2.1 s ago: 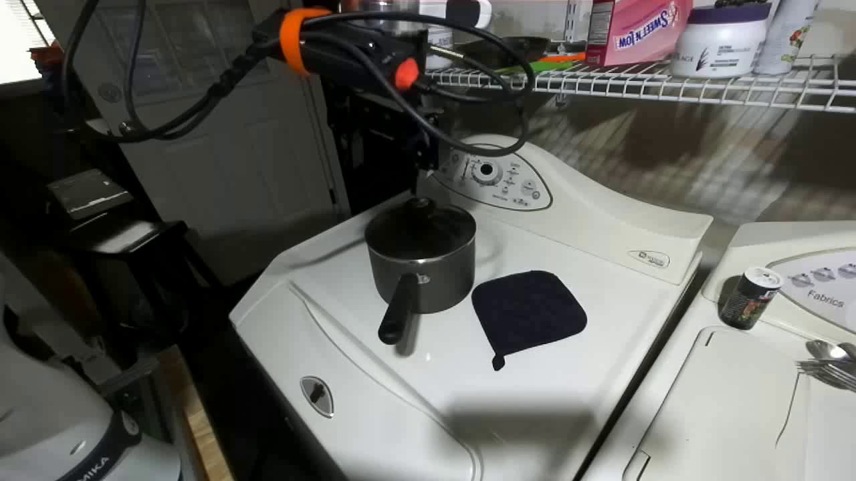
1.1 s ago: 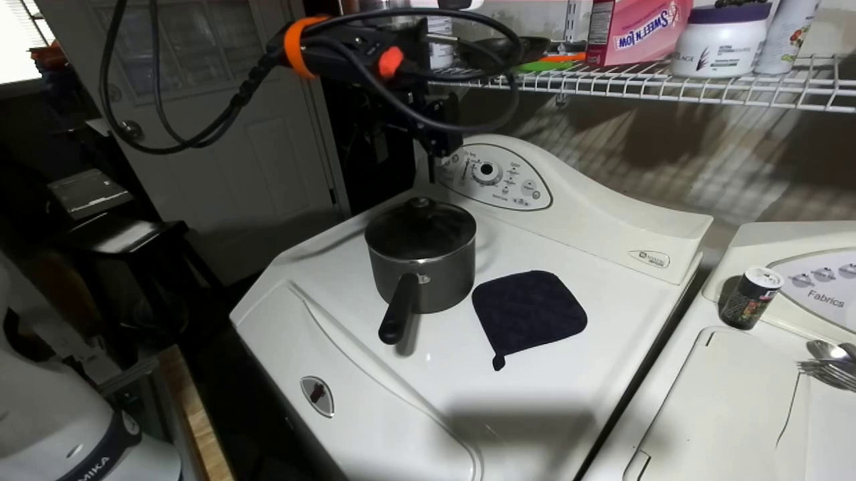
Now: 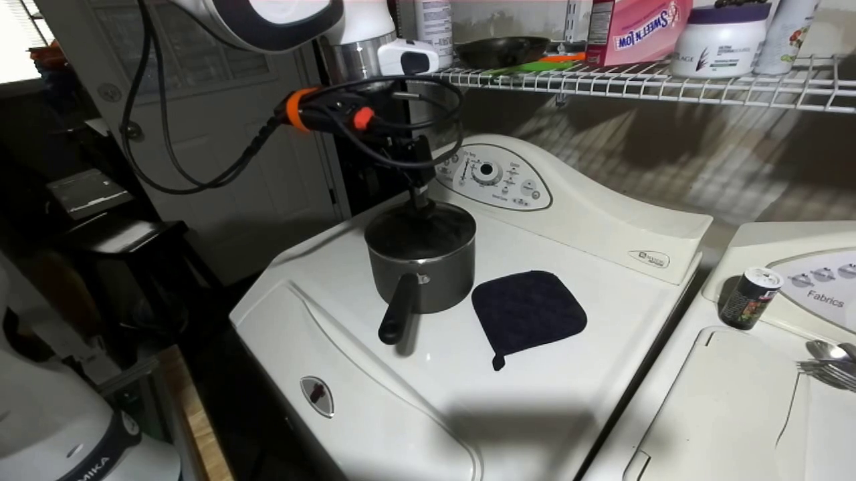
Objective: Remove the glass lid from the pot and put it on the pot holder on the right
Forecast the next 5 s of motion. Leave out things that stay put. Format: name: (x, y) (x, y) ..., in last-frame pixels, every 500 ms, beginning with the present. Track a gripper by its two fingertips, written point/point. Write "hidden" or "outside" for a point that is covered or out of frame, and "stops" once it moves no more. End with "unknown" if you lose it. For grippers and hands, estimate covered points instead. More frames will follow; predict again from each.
glass lid with knob: (420, 227) (420, 227) (420, 227) (420, 227) (420, 227) (420, 227) (420, 225) (419, 210) (434, 186) (491, 178) (537, 201)
gripper: (418, 206)/(378, 194) (421, 218)/(381, 205) (426, 216)/(384, 205) (432, 212)/(390, 202) (436, 214)/(395, 204) (431, 216)/(405, 209) (431, 216)/(405, 209) (426, 196)/(400, 190) (439, 167)/(411, 162) (510, 154)/(478, 146) (551, 184)/(519, 173)

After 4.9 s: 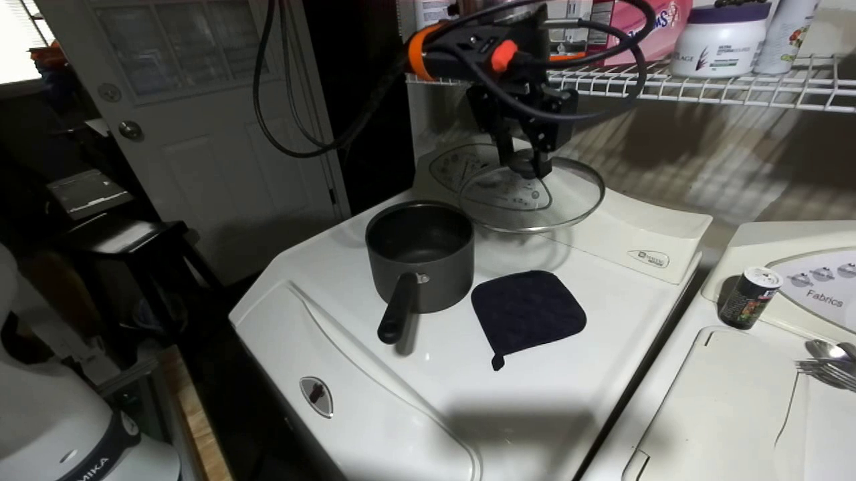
glass lid with knob: (531, 192) (552, 224) (549, 256) (543, 278) (537, 290) (533, 296) (534, 307) stops
gripper: (544, 175)/(512, 165) (566, 209)/(535, 195) (563, 245)/(534, 229) (556, 270)/(529, 253) (550, 283)/(524, 265) (546, 289)/(520, 271) (549, 291)/(518, 270) (565, 263)/(521, 237) (562, 192)/(510, 173) (488, 167)/(435, 152) (438, 173)/(388, 159)

